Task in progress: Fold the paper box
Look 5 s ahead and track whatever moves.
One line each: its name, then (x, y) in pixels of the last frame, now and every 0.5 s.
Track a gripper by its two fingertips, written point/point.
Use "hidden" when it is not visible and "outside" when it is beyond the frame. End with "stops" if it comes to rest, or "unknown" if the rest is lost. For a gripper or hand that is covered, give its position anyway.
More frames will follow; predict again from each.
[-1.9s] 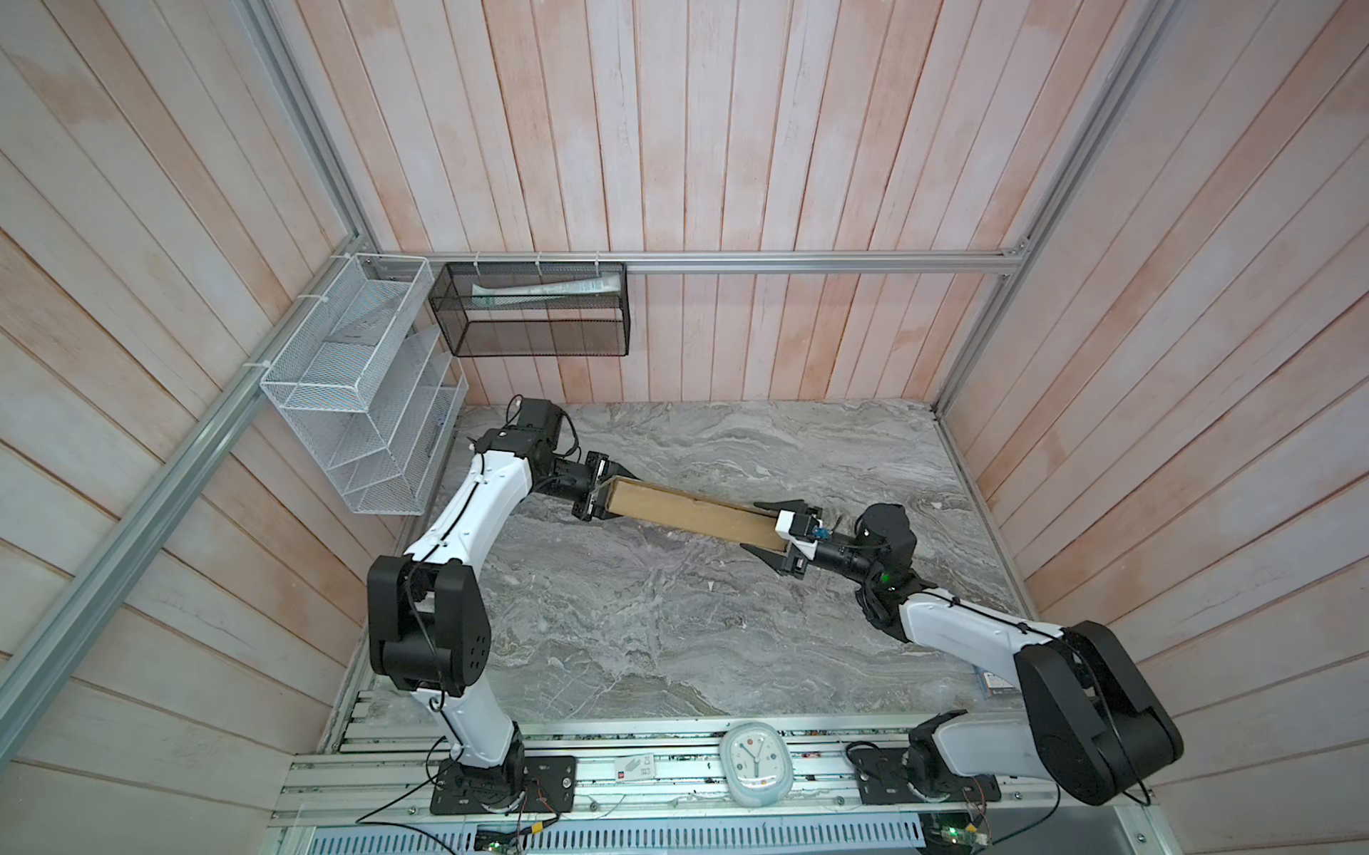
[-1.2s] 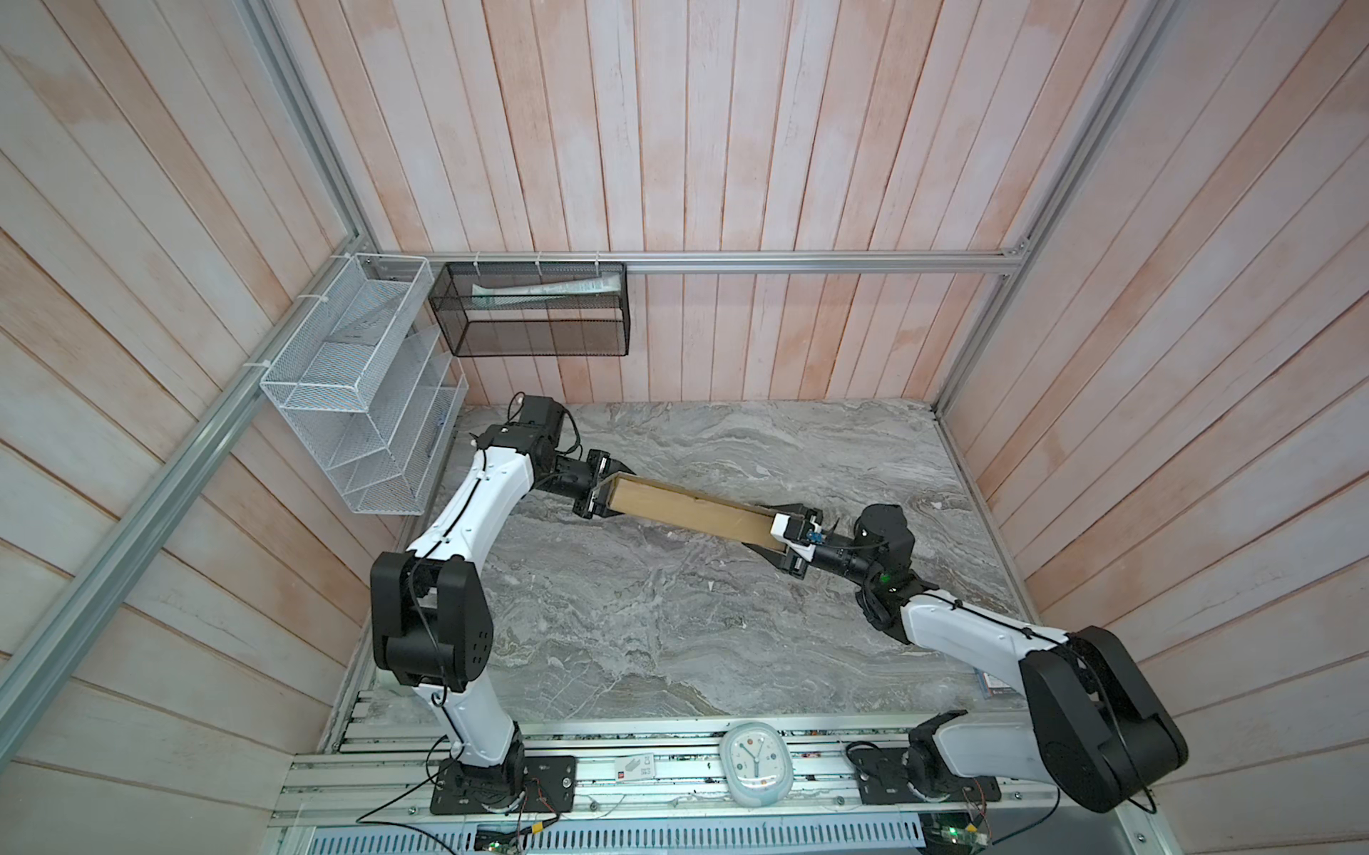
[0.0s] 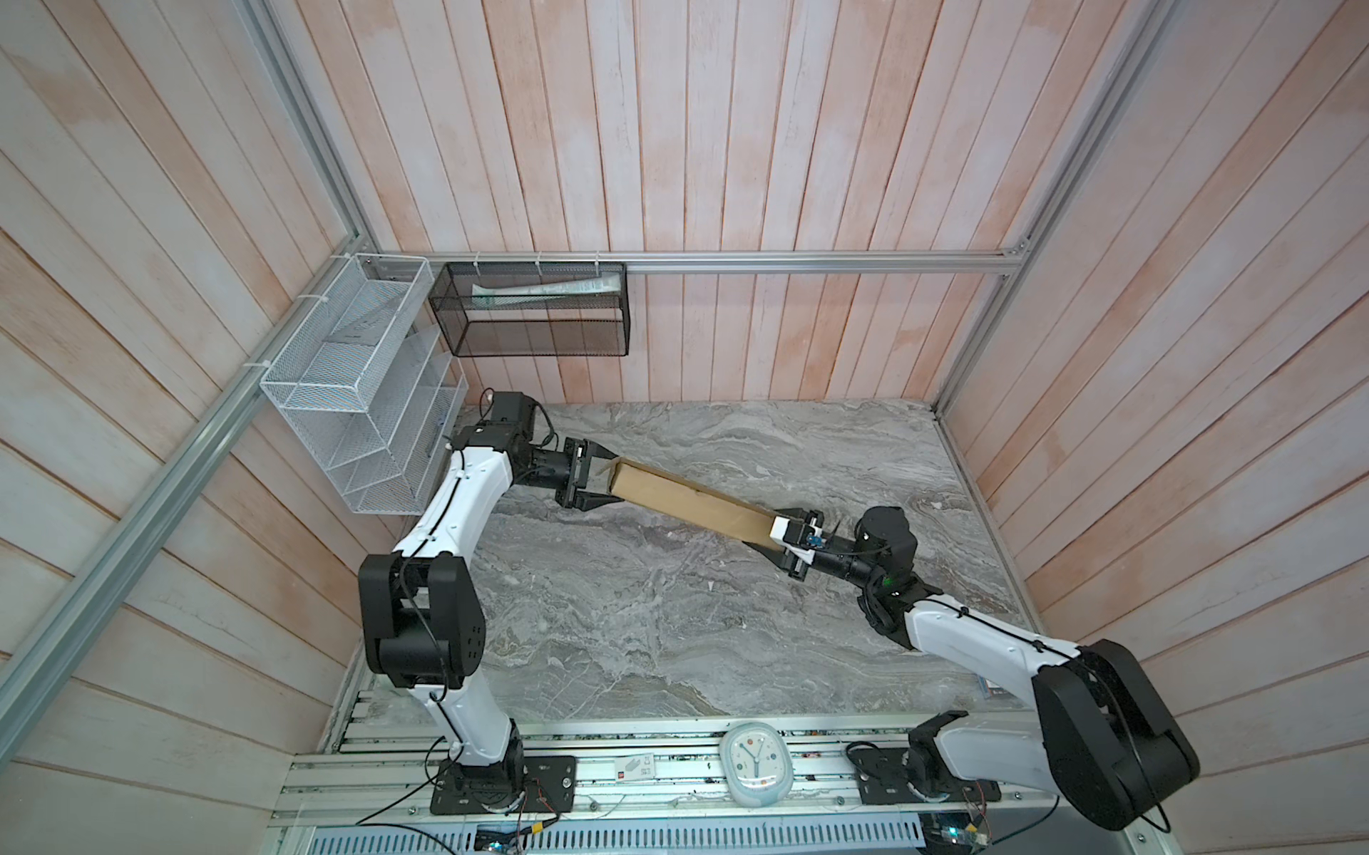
brown cardboard box: (699, 504) (702, 507) (707, 515) (713, 527) (710, 536) stops
robot's left gripper: (623, 497)/(629, 462) (588, 468)/(594, 436) (592, 463)/(599, 437) (585, 455)/(599, 439) (584, 451)/(603, 449) (588, 467)/(607, 472) (613, 482)/(628, 486) (611, 477)/(625, 481) (619, 485)/(630, 488) (625, 487)/(634, 490) (629, 489)/(635, 491)
robot's right gripper: (745, 540)/(755, 512) (749, 546)/(759, 519) (754, 557)/(764, 532) (757, 561)/(768, 538) (752, 564)/(761, 541) stops

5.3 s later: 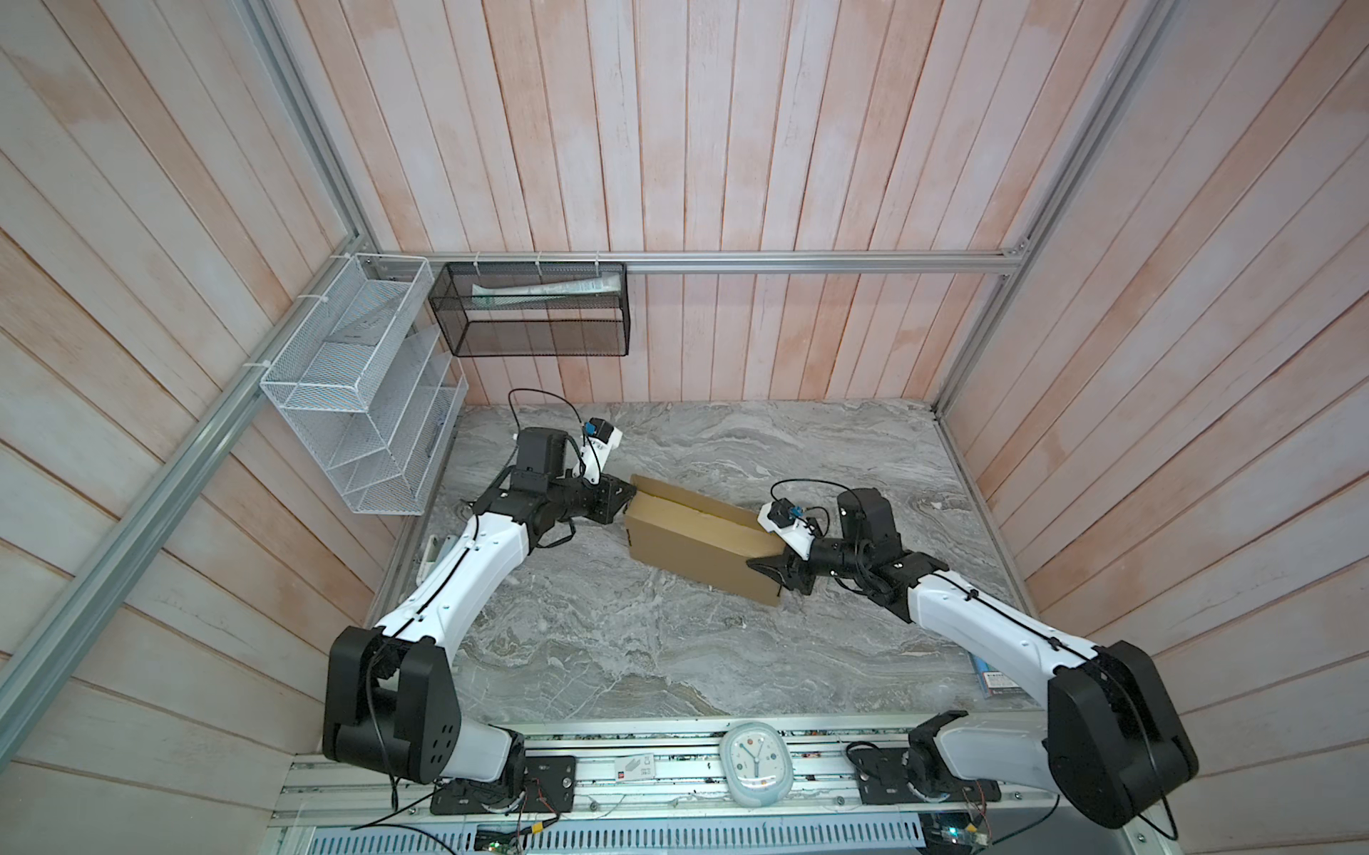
robot's right gripper: (748, 563)/(757, 540) (749, 561)/(758, 539) (749, 560)/(760, 533) (750, 557)/(763, 527) (758, 551)/(775, 520) (763, 546)/(782, 513) (776, 532)/(799, 502) (806, 516)/(820, 506) (793, 535)/(806, 529) (788, 546)/(802, 542) (779, 547)/(793, 543)

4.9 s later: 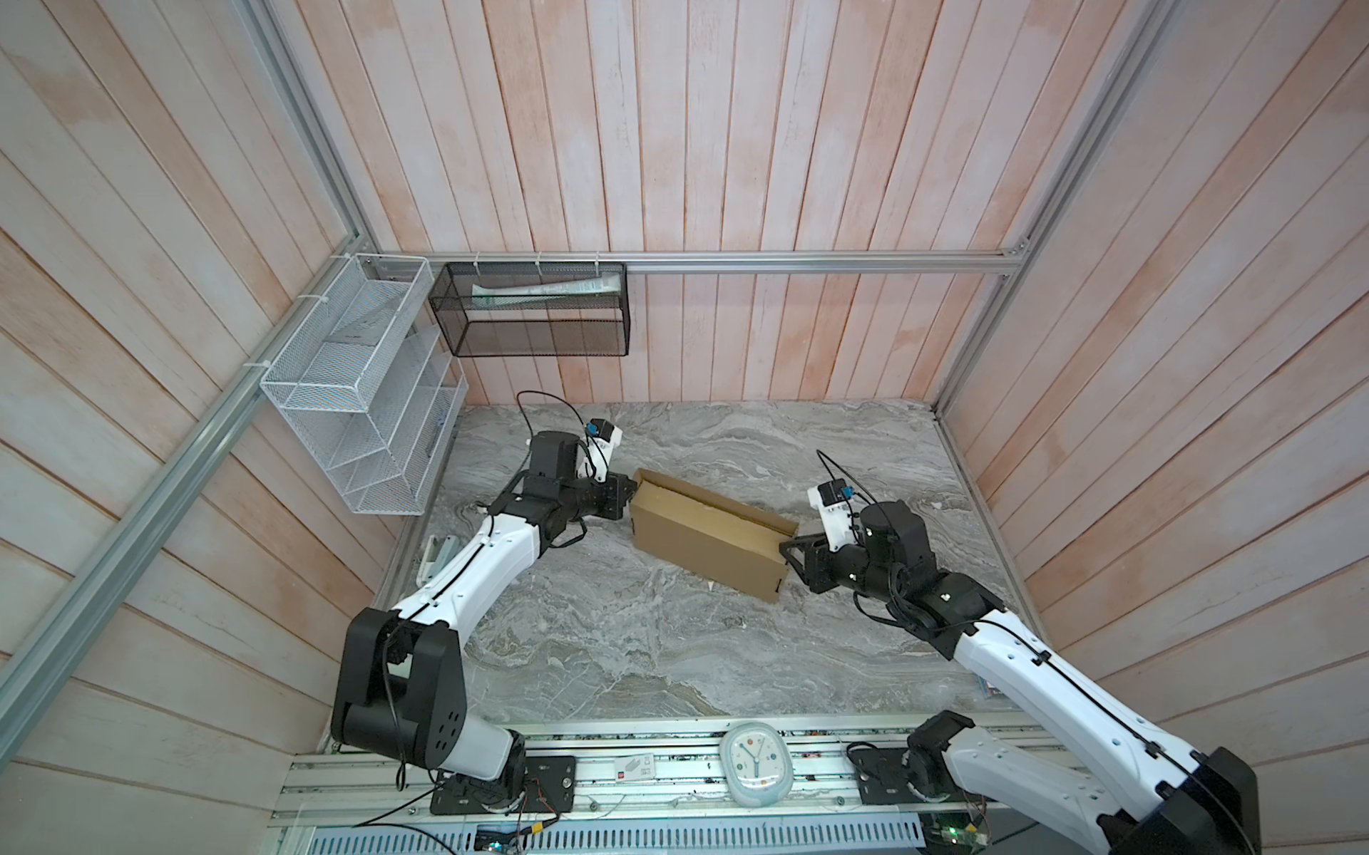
robot's right gripper: (781, 546)/(795, 542) (777, 547)/(791, 542) (780, 547)/(793, 542) (786, 550)/(801, 544) (778, 553)/(790, 549) (782, 555)/(794, 551) (789, 556)/(813, 542) (766, 555)/(808, 513) (752, 554)/(785, 505) (746, 558)/(774, 508) (743, 557)/(767, 510)

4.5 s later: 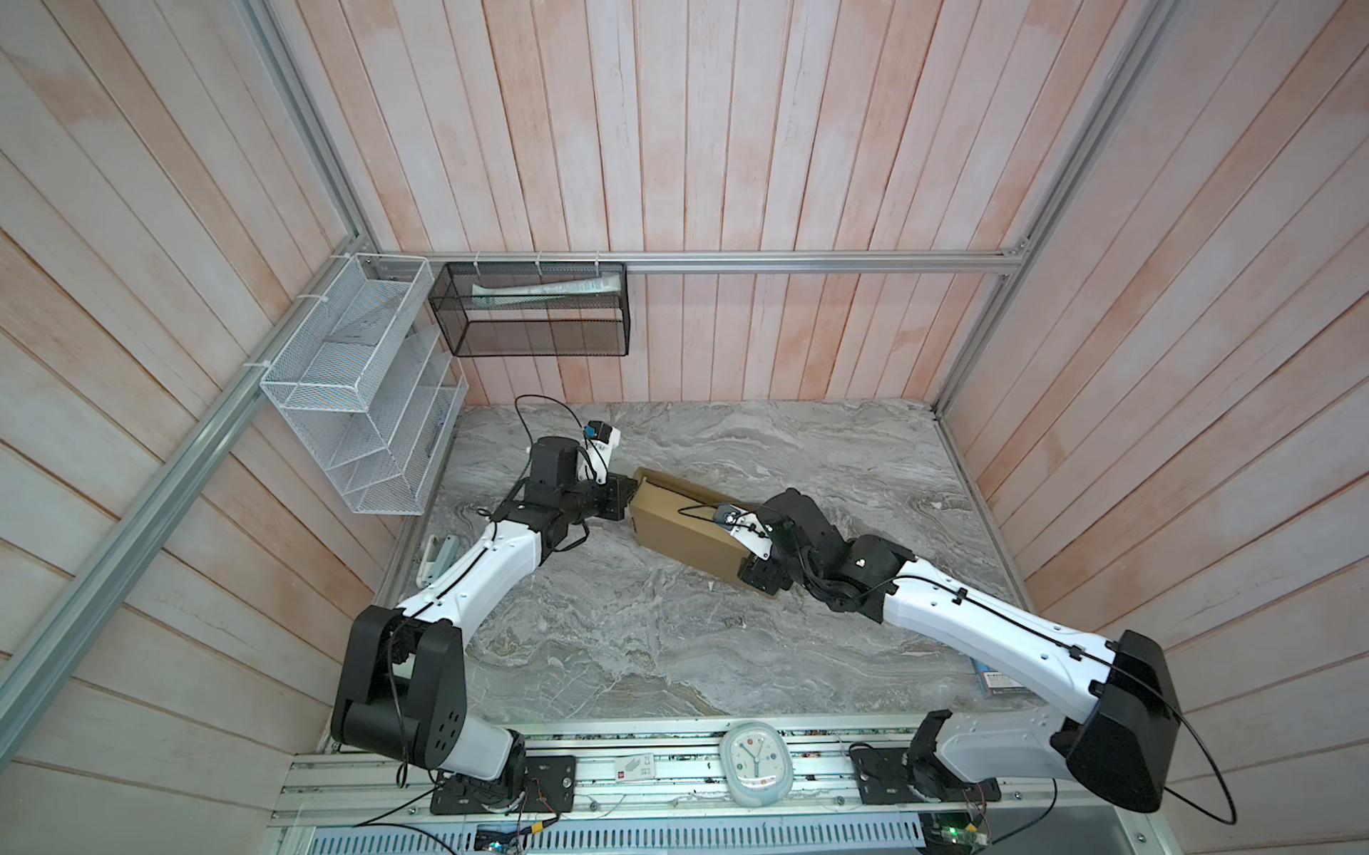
robot's left gripper: (636, 485)/(637, 485) (636, 485)/(637, 485) (636, 485)/(637, 485) (636, 485)/(637, 485) (634, 487)/(637, 488) (630, 488)/(640, 489) (607, 474)/(624, 474) (600, 479)/(621, 476) (609, 468)/(628, 464) (622, 463)/(640, 457) (630, 469)/(647, 463)

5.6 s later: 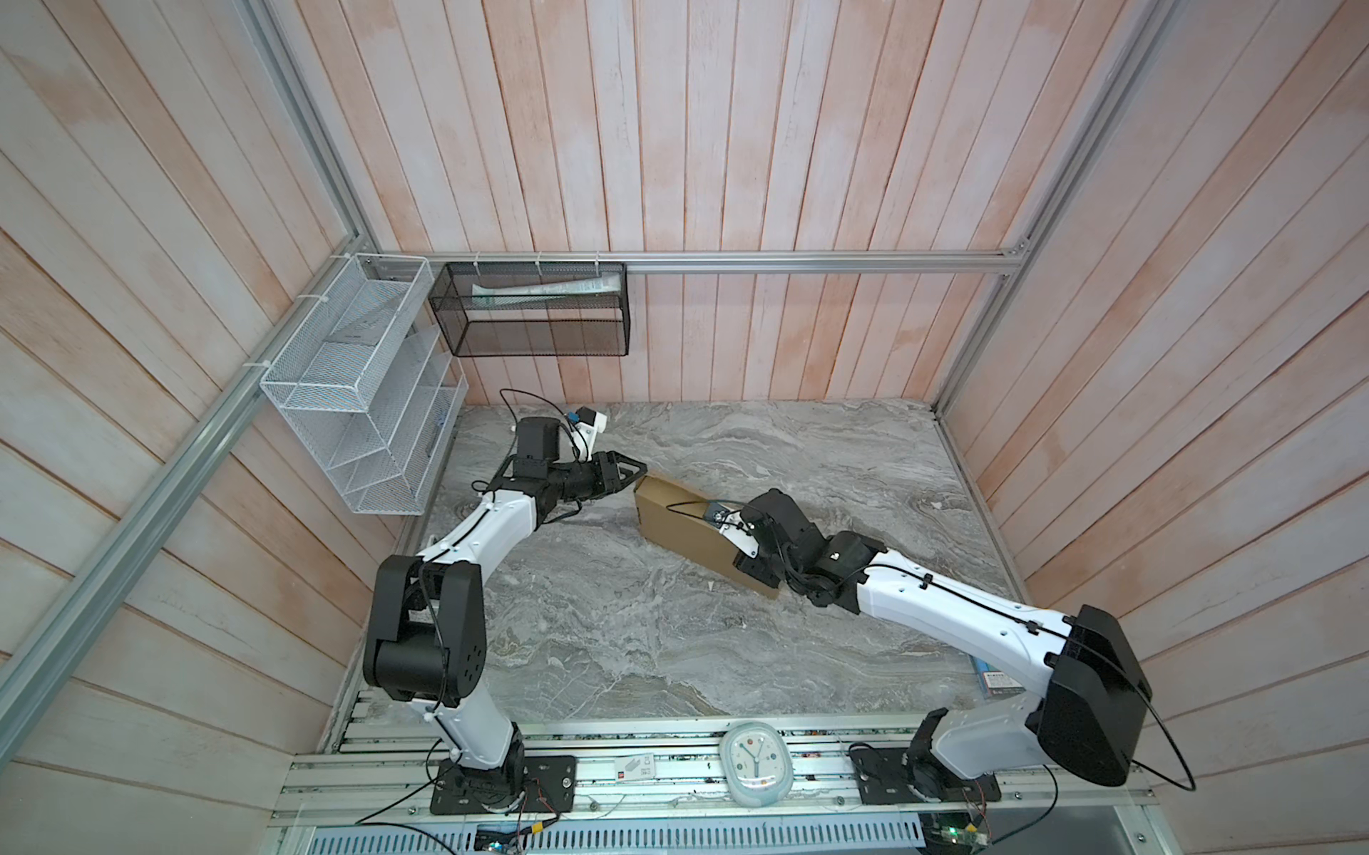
robot's right gripper: (743, 549)/(762, 518) (743, 550)/(762, 518) (739, 548)/(760, 513) (741, 534)/(770, 500) (781, 520)/(813, 509) (798, 541)/(825, 548) (793, 546)/(813, 559) (791, 537)/(807, 550) (783, 542)/(796, 553) stops

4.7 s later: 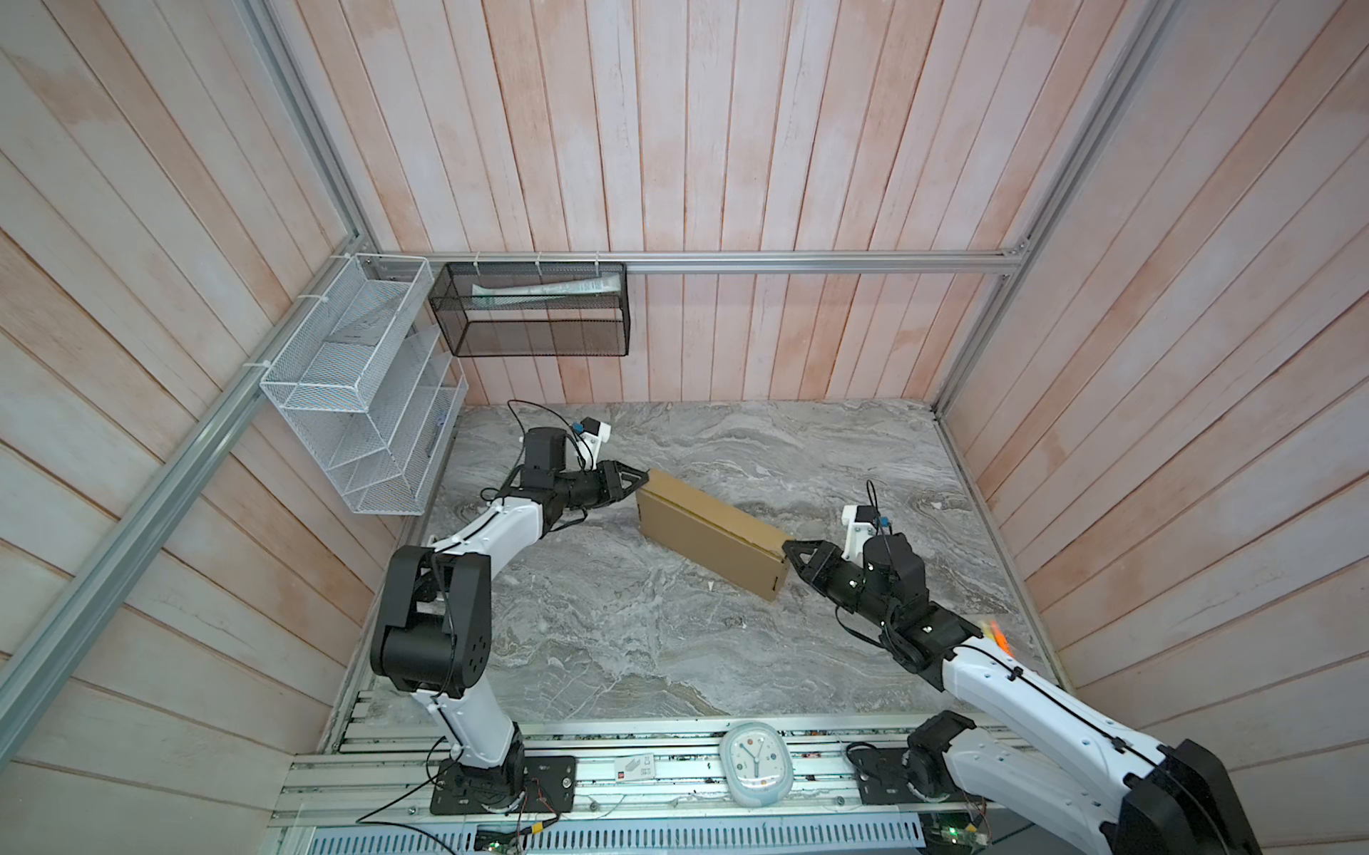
robot's left gripper: (640, 482)/(648, 478) (640, 484)/(646, 482) (631, 484)/(640, 480) (620, 482)/(630, 477) (627, 483)/(635, 478) (633, 486)/(641, 481) (635, 486)/(640, 483) (634, 495)/(639, 492) (631, 507)/(636, 504) (629, 516)/(634, 513) (631, 543)/(637, 540)
robot's right gripper: (786, 544)/(792, 550) (793, 535)/(797, 538) (790, 519)/(797, 524) (790, 505)/(803, 512) (786, 517)/(801, 524) (785, 520)/(799, 526) (785, 519)/(797, 523) (786, 520)/(797, 523) (785, 527)/(796, 529) (785, 538)/(796, 538) (789, 563)/(801, 564)

